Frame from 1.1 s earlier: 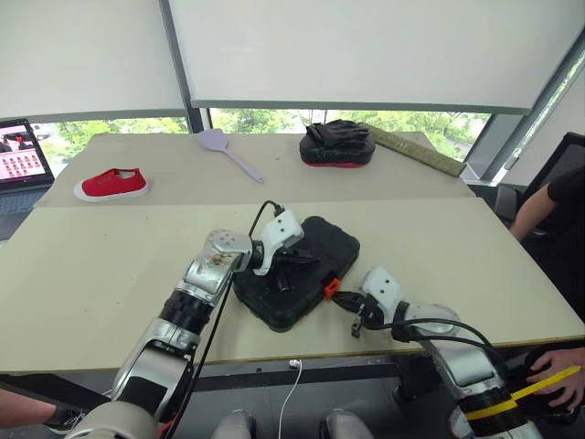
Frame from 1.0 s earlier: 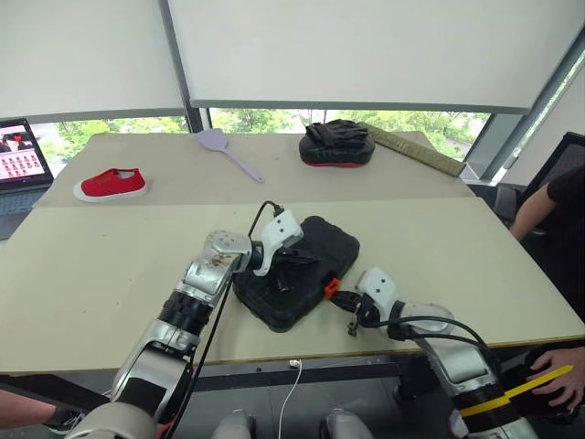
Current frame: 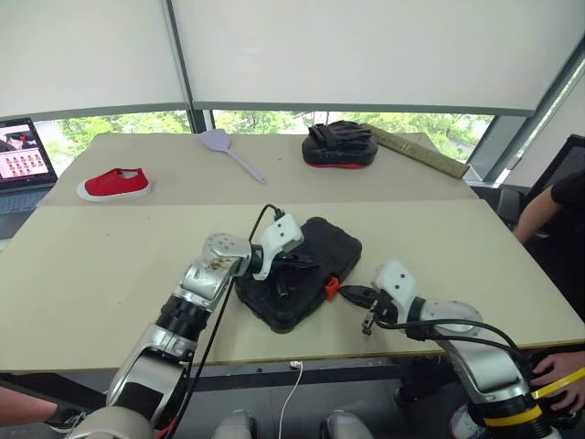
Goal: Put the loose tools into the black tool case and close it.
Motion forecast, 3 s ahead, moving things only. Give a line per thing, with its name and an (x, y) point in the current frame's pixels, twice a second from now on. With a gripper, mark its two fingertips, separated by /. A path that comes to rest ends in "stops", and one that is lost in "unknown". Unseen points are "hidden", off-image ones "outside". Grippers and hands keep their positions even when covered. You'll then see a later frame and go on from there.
left gripper: (320, 263)/(317, 266) (317, 266)/(315, 268) (319, 268)/(316, 270) (317, 268)/(314, 270) (308, 265)/(307, 270) (282, 256)/(287, 273) (257, 247)/(267, 277)
right gripper: (339, 288)/(338, 291) (336, 290)/(336, 293) (336, 304)/(335, 306) (332, 299)/(331, 302) (331, 298)/(330, 302) (347, 299)/(343, 311) (364, 301)/(357, 321)

